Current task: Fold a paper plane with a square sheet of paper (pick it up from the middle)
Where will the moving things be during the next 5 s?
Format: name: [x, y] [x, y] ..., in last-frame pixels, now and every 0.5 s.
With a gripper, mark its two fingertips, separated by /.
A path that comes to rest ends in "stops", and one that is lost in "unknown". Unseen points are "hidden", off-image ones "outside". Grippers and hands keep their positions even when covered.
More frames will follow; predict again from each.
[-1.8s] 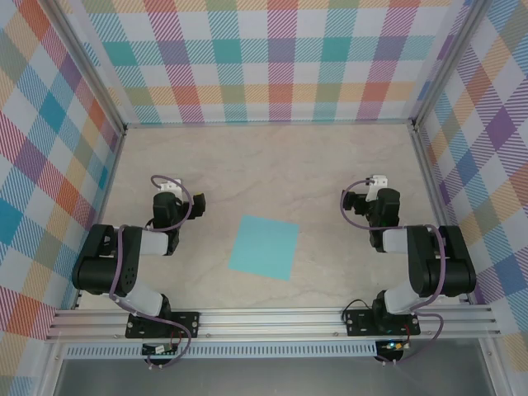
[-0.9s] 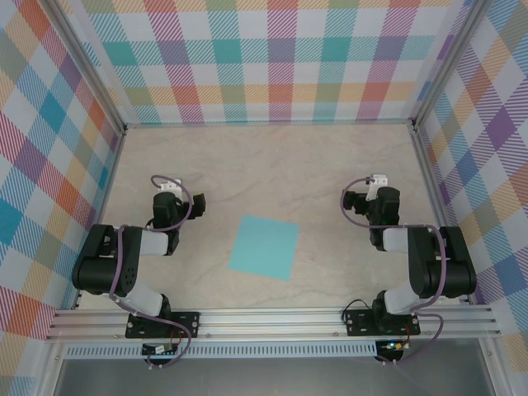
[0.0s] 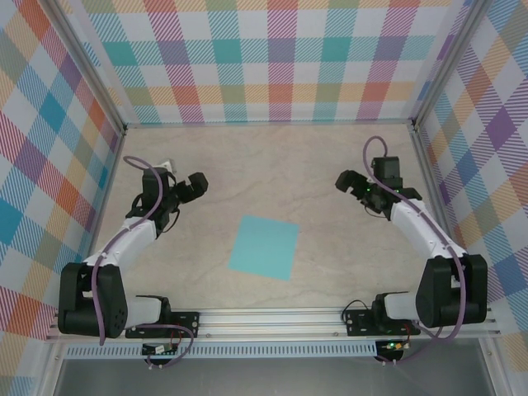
light blue square paper: [265, 247] [265, 247] [269, 241] [273, 235] [276, 230] [279, 225] stops
robot's left gripper: [178, 189]/[201, 179] [184, 196]/[207, 186] [184, 201]/[208, 191] [182, 203]/[207, 193] [181, 202]/[206, 193] [181, 202]/[207, 193] [181, 202]/[207, 193] [181, 204]/[206, 193] [188, 210]/[211, 197] [192, 211]/[212, 195] [185, 210]/[206, 193]
robot's right gripper: [341, 182]/[365, 196] [268, 230]/[294, 236] [263, 243]/[288, 248] [272, 215]/[297, 220] [270, 215]/[296, 212] [266, 224]/[290, 212] [266, 227]/[289, 214] [269, 225]/[290, 214] stops

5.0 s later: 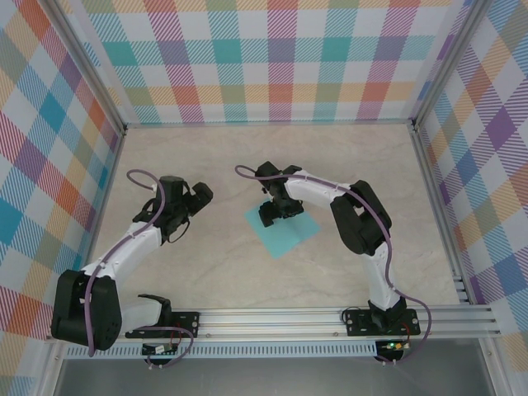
light blue square paper: [282, 224] [271, 222] [260, 220] [262, 221] [268, 223] [274, 225] stops
robot's left gripper: [185, 210]/[206, 193] [193, 220]/[214, 206] [202, 224]/[220, 212] [216, 225]/[231, 215] [228, 220]/[246, 211] [235, 219]/[252, 210] [244, 218]/[258, 211] [242, 217]/[255, 210] [241, 216]/[253, 210] [241, 216]/[253, 210] [245, 219]/[255, 214]
robot's right gripper: [271, 223]/[291, 215] [274, 220]/[282, 219] [259, 214]/[266, 216] [267, 217]/[274, 219] [274, 220]/[286, 223] [279, 220]/[288, 223] stops

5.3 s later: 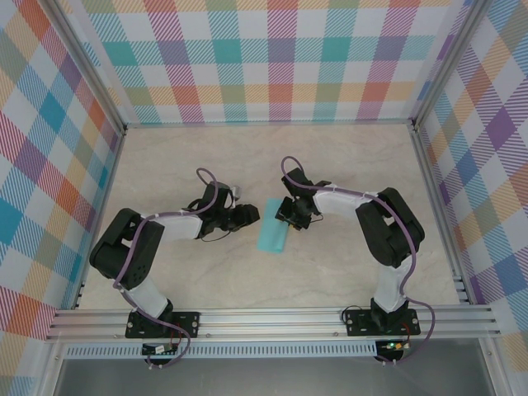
robot's left gripper: [251, 221]/[260, 217] [264, 222]/[269, 220] [270, 225]/[273, 224] stops
robot's right gripper: [282, 221]/[291, 226] [283, 222]/[291, 226] [283, 222]/[291, 227] [282, 222]/[291, 226] [293, 217]/[307, 224] [279, 221]/[281, 223] [280, 227]/[282, 228] [291, 230]/[293, 230] [280, 217]/[281, 218] [285, 219]/[287, 220] [291, 212]/[293, 212]

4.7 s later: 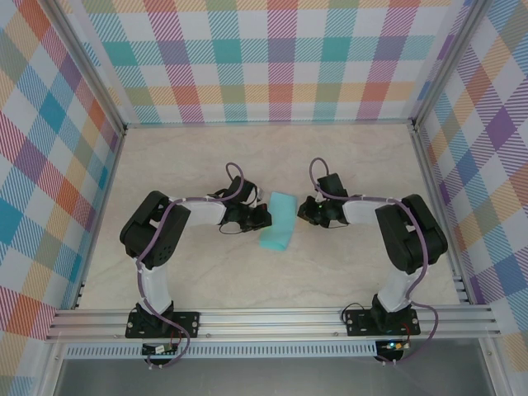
robot's right gripper: [299, 215]/[300, 216] [281, 210]/[282, 211] [291, 206]/[292, 207] [299, 196]/[300, 197] [288, 230]/[289, 231] [283, 235]/[284, 236] [282, 239]/[284, 240] [276, 236]/[277, 237] [279, 244]/[280, 244] [284, 251]/[286, 252] [288, 243]/[291, 244]

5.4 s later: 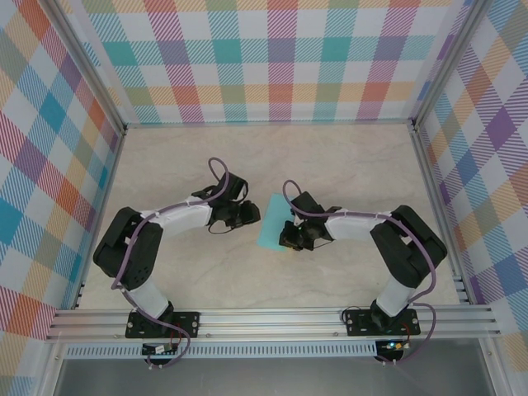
light blue square paper: [279, 223] [269, 221] [267, 220] [268, 220] [268, 220] [268, 220] [268, 220] [268, 221] [264, 224] stops
robot's left gripper: [252, 220]/[257, 218] [244, 232]/[248, 230] [256, 230]/[256, 230] [261, 238]/[261, 238] [260, 241]/[260, 241] [259, 242]/[259, 242] [259, 242]/[259, 242] [259, 242]/[259, 242] [238, 230]/[245, 226] [203, 232]/[213, 224] [202, 233]/[213, 225]
robot's right gripper: [281, 245]/[283, 245] [258, 241]/[260, 242] [268, 227]/[269, 227] [265, 233]/[265, 233] [266, 233]/[266, 233] [276, 224]/[276, 224] [291, 213]/[291, 213] [299, 201]/[299, 201] [275, 213]/[277, 213] [241, 226]/[243, 226] [242, 239]/[247, 238]

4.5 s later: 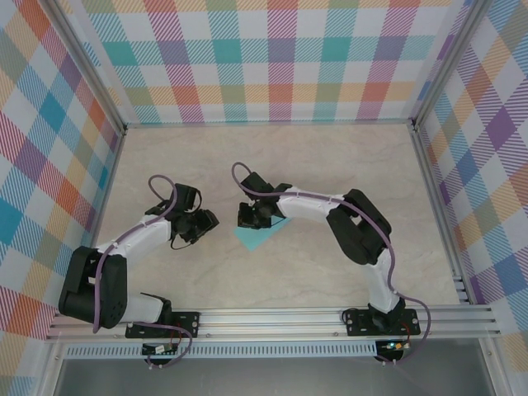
robot's left gripper: [203, 232]/[214, 224] [202, 233]/[213, 224] [208, 233]/[219, 224] [229, 238]/[239, 232] [239, 246]/[251, 239] [242, 248]/[253, 242] [247, 250]/[257, 245] [253, 247]/[262, 242] [264, 233]/[272, 228] stops
robot's right gripper: [242, 224]/[244, 225] [241, 237]/[246, 237] [259, 228]/[268, 227] [271, 219]/[282, 221] [270, 215]/[280, 217] [271, 214]/[281, 217] [271, 214]/[280, 217] [272, 215]/[280, 217] [272, 215]/[279, 218] [271, 214]/[279, 218] [276, 222]/[284, 226]

